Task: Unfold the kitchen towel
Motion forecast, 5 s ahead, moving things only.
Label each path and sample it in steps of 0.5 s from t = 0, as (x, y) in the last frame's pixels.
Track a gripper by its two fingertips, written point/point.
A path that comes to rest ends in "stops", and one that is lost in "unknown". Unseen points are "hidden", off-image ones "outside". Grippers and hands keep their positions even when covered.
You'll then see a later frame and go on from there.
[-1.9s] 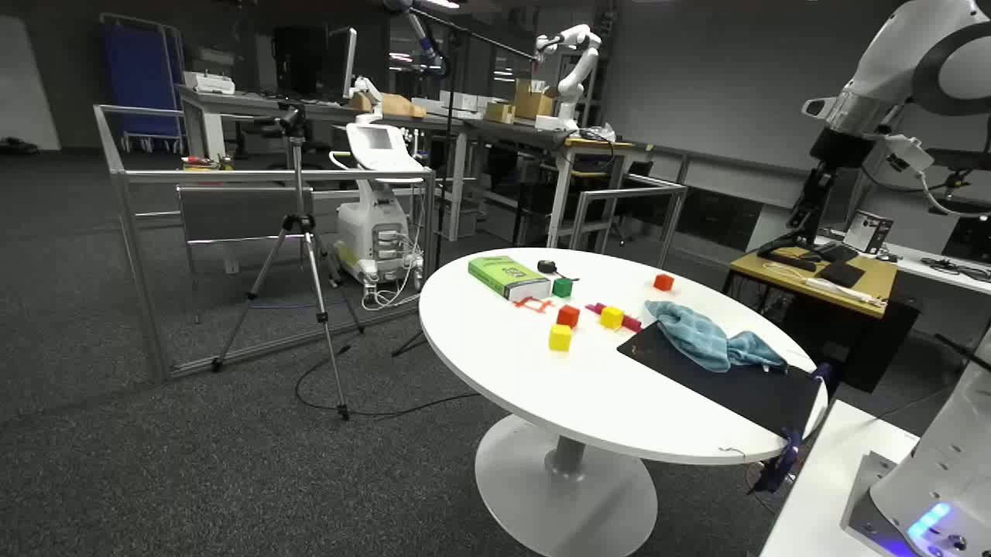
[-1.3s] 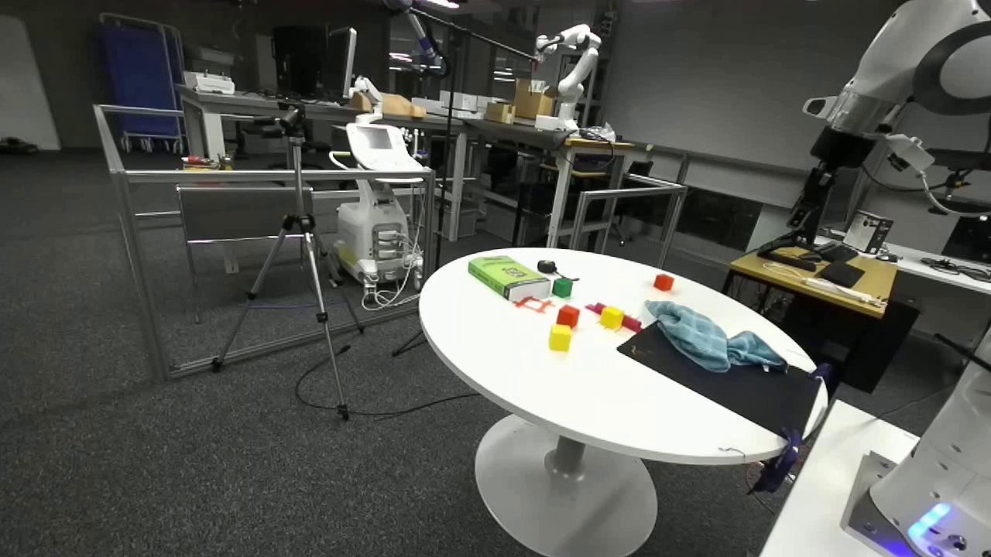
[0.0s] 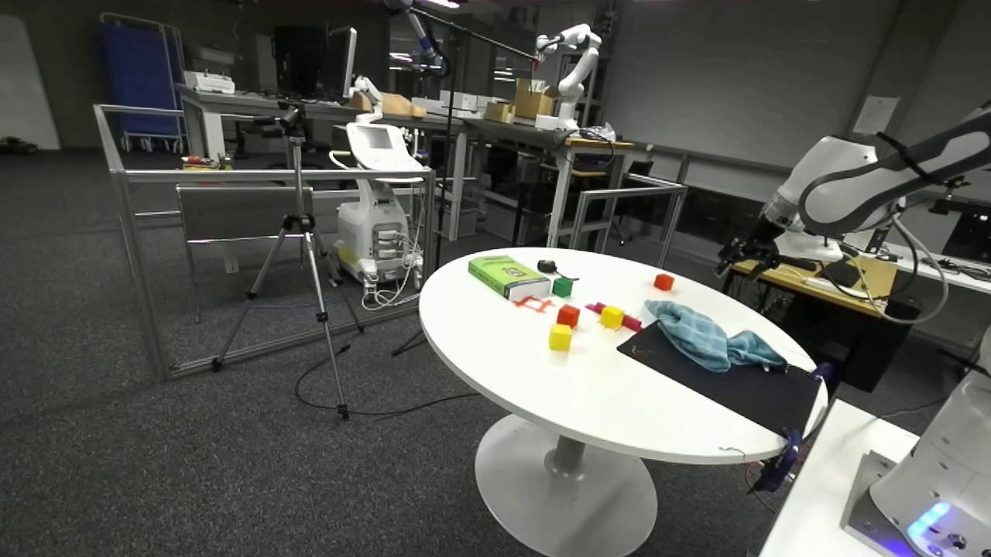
gripper: (748, 278)/(718, 275) (745, 282)/(714, 277) (738, 300)/(704, 286) (750, 317)/(717, 299) (766, 332)/(729, 319) (738, 357)/(701, 347) (722, 356)/(688, 351) (707, 355)/(688, 353) (693, 335)/(692, 334) (705, 328)/(704, 328) (723, 266)/(722, 265)

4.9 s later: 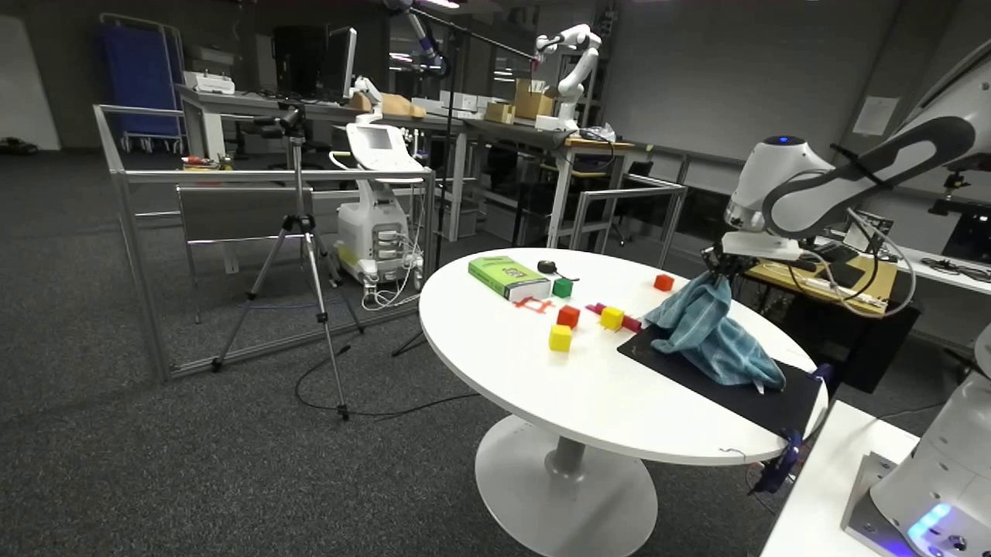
blue checked kitchen towel: (714, 331) (720, 308) (720, 278) (745, 261) (742, 257) (733, 267) (727, 280) (722, 294) (730, 311) (733, 348) (732, 362)
gripper: (716, 286)/(714, 286) (737, 232)/(735, 232) (749, 201)/(747, 201) (775, 179)/(774, 179) (763, 186)/(762, 186) (752, 204)/(751, 204) (741, 214)/(740, 215) (742, 239)/(741, 240) (768, 267)/(767, 267) (784, 284)/(771, 288) (796, 282)/(763, 290)

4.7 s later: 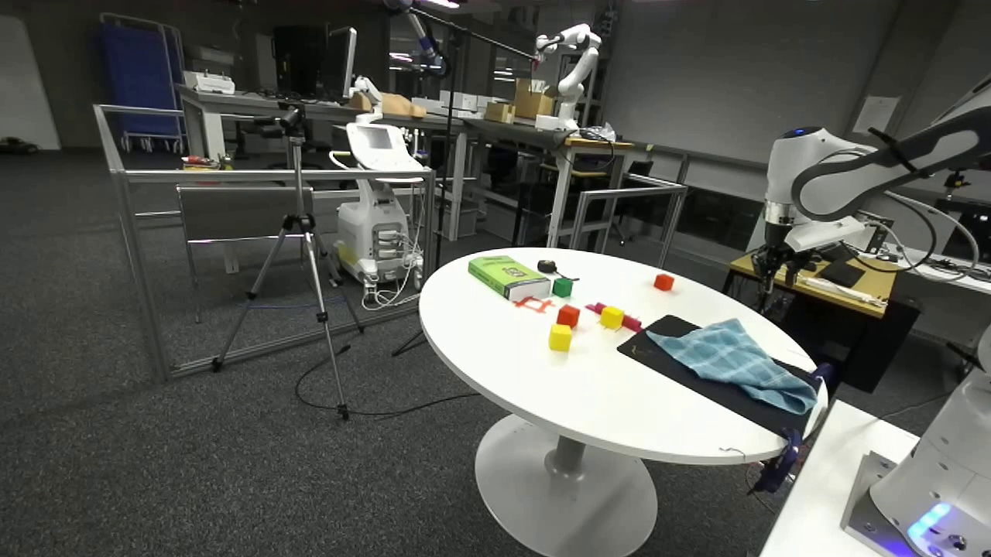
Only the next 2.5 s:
gripper: (787, 285)/(768, 290) (799, 282)/(761, 289) (815, 276)/(773, 277) (818, 266)/(778, 262) (803, 266)/(767, 253) (802, 266)/(767, 252)

